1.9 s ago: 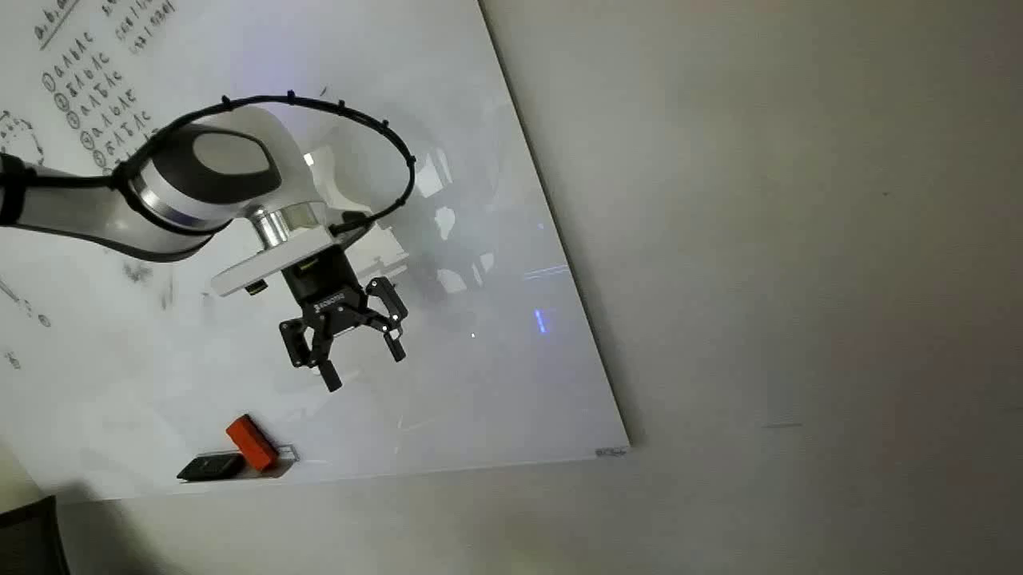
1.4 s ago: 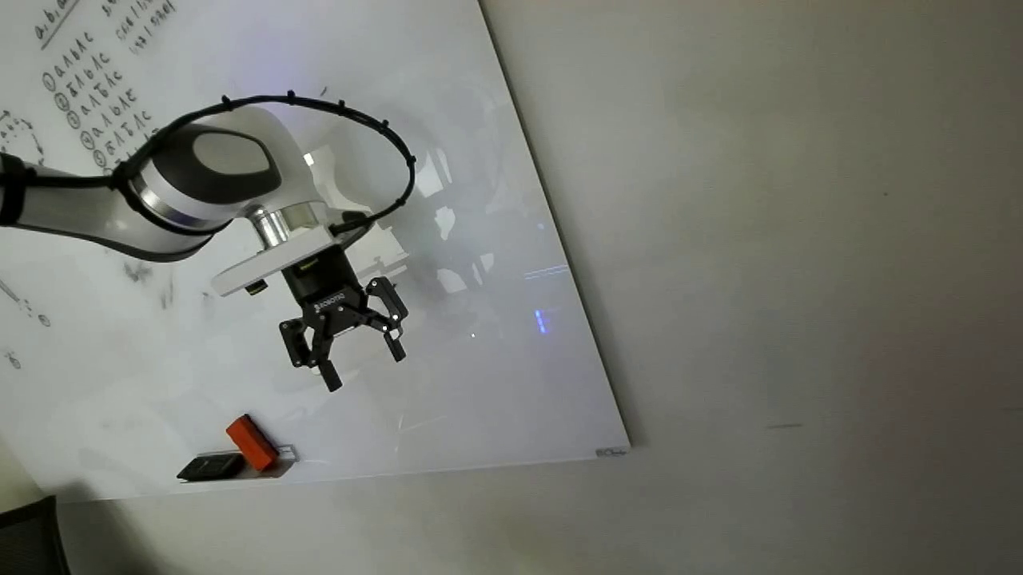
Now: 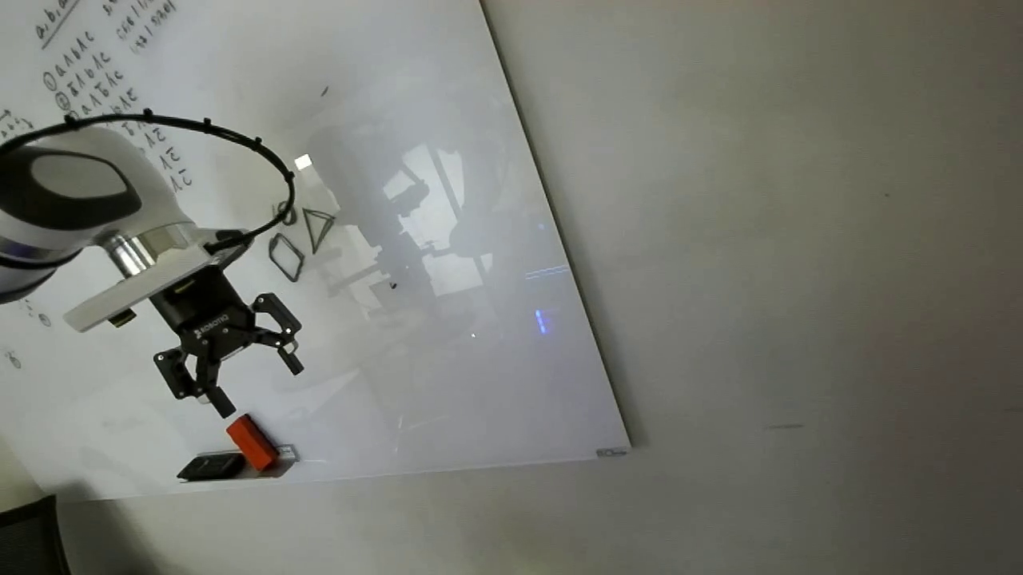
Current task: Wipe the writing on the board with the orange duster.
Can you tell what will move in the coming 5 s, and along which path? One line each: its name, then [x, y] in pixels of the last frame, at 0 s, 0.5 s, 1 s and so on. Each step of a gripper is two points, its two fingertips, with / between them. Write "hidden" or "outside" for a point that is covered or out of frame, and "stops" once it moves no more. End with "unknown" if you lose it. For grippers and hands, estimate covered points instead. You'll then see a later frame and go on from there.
gripper: [297, 372]/[234, 411] [237, 379]/[177, 411] [208, 399]/[151, 436] [197, 407]/[145, 443] [168, 429]/[127, 468] [170, 436]/[136, 476] [174, 437]/[140, 476] [167, 419]/[152, 453] [211, 416]/[191, 449] [203, 421]/[183, 454] [213, 432]/[190, 463]

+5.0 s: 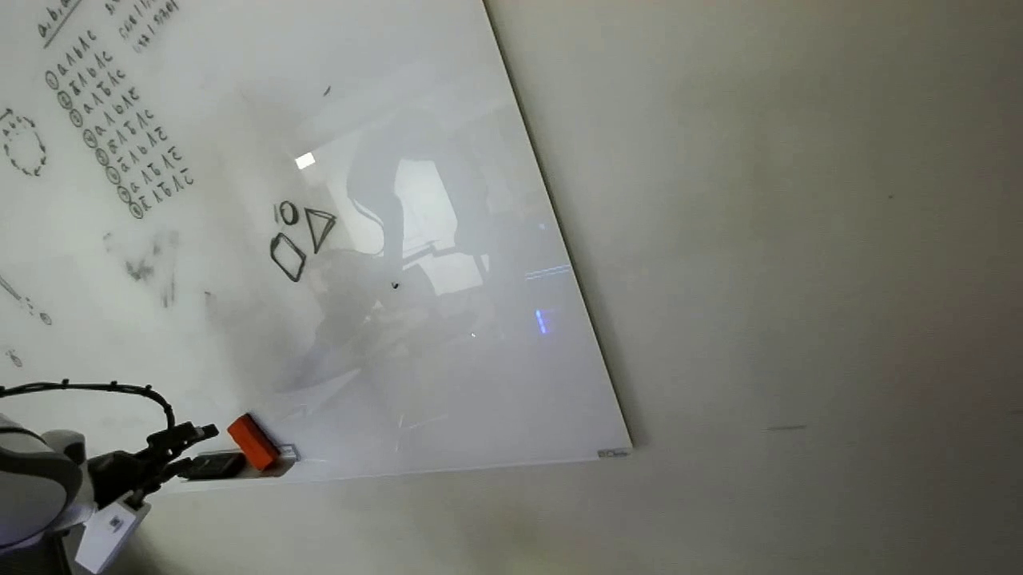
gripper: [213, 432]/[190, 463] [229, 441]/[210, 469] [233, 446]/[214, 476] [236, 439]/[218, 467] [242, 436]/[222, 463] [241, 437]/[221, 464] [244, 435]/[225, 460] [249, 440]/[225, 462] [253, 436]/[229, 457] [258, 441]/[235, 459] [260, 444]/[238, 461]

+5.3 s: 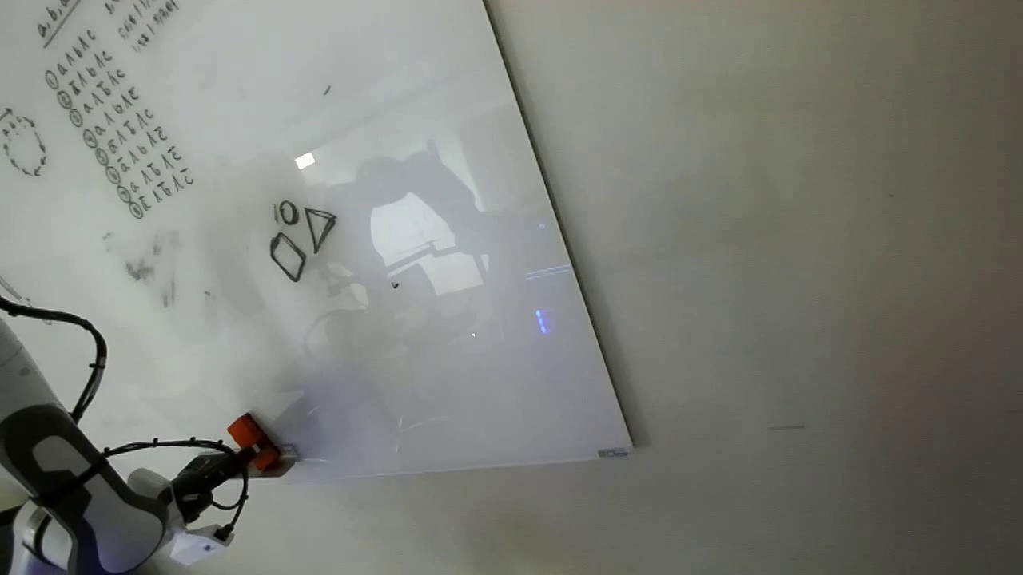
orange duster: [253, 442] [253, 442] [253, 442] [253, 442] [253, 442] [253, 442] [242, 442] [221, 423] [213, 392] [212, 391] [207, 384]
gripper: [265, 442]/[243, 457] [266, 443]/[245, 455] [263, 445]/[242, 457] [263, 445]/[244, 458] [263, 442]/[247, 456] [263, 442]/[252, 451] [255, 443]/[245, 452] [229, 426]/[220, 437] [221, 389]/[212, 399] [224, 399]/[215, 410] [218, 390]/[208, 401]

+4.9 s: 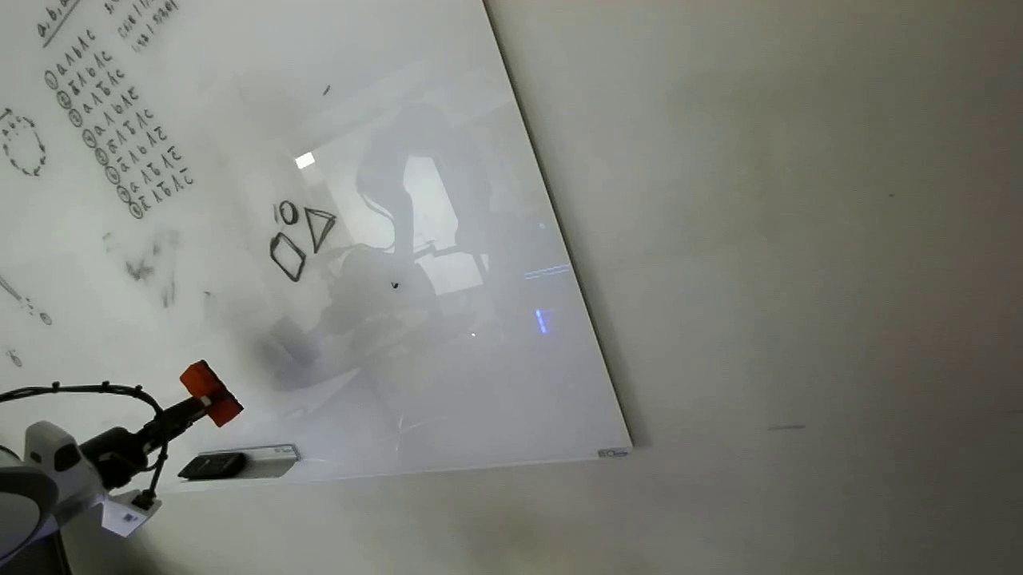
orange duster: [211, 393] [185, 326] [198, 262] [232, 248] [265, 233] [274, 226] [283, 218] [292, 215] [307, 213] [308, 216] [291, 228]
gripper: [221, 395]/[211, 406] [195, 327]/[185, 338] [208, 265]/[196, 278] [215, 249]/[204, 263] [274, 239]/[262, 248] [286, 230]/[268, 241] [292, 215]/[271, 228] [300, 218]/[279, 232] [325, 218]/[302, 231] [326, 218]/[301, 229] [316, 222]/[292, 233]

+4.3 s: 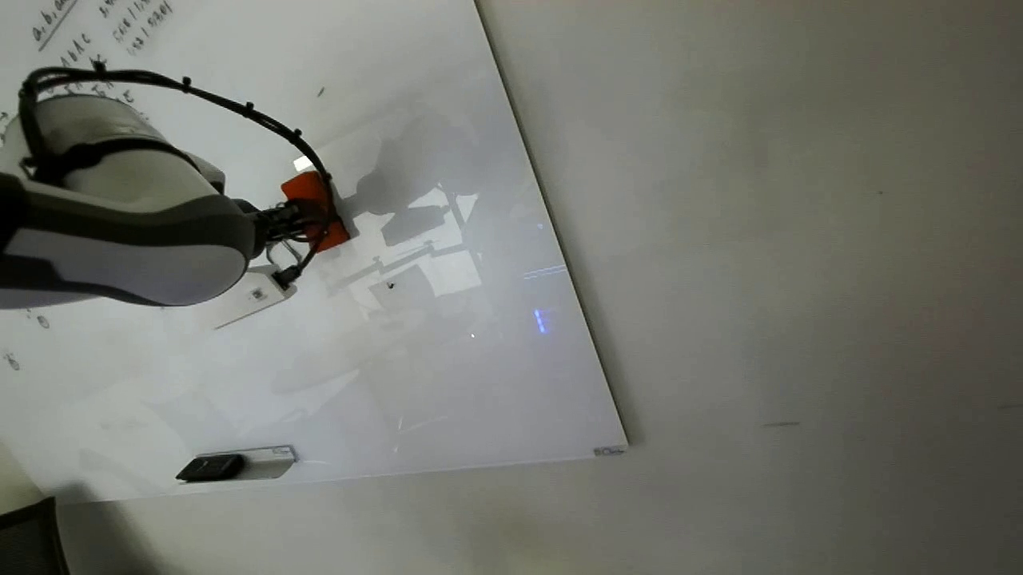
orange duster: [317, 211] [299, 223] [281, 235] [263, 250] [247, 276] [246, 290] [279, 269] [292, 262] [229, 311] [204, 331] [208, 353]
gripper: [329, 217]/[306, 229] [320, 219]/[295, 230] [306, 231]/[282, 242] [279, 253]/[254, 264] [258, 283]/[235, 295] [257, 295]/[235, 308] [296, 275]/[276, 288] [308, 263]/[288, 275] [220, 326]/[197, 338] [220, 333]/[197, 345] [222, 353]/[200, 362]

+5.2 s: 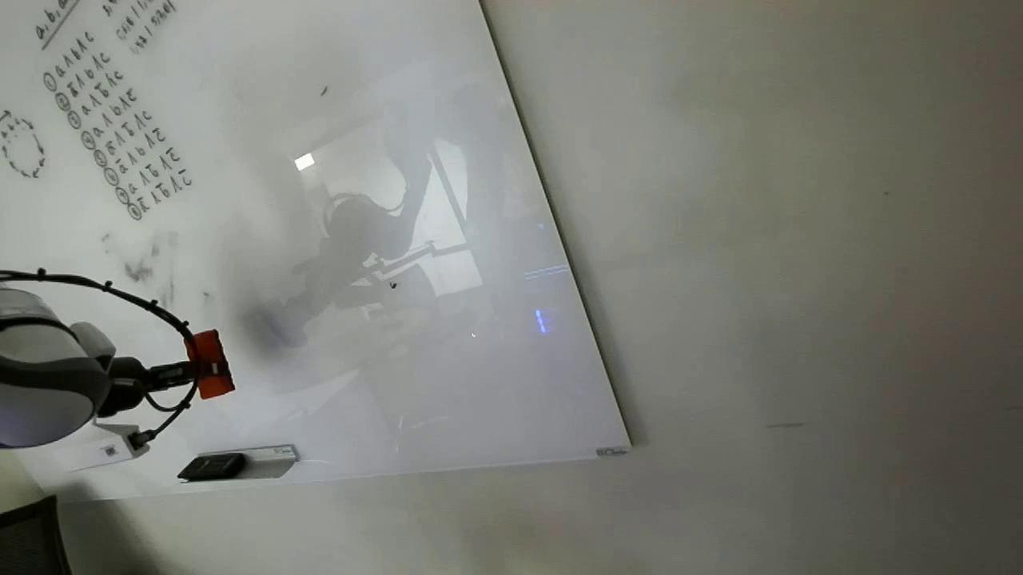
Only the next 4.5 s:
orange duster: [209, 364] [228, 393] [239, 420] [234, 440] [242, 445] [249, 444] [256, 443] stops
gripper: [223, 371]/[201, 377] [243, 413]/[223, 416] [253, 420]/[233, 422] [241, 449]/[221, 453] [256, 447]/[238, 451] [261, 447]/[243, 452] [267, 445]/[249, 450] [260, 451]/[229, 458] [224, 460]/[189, 463] [206, 455]/[173, 455]

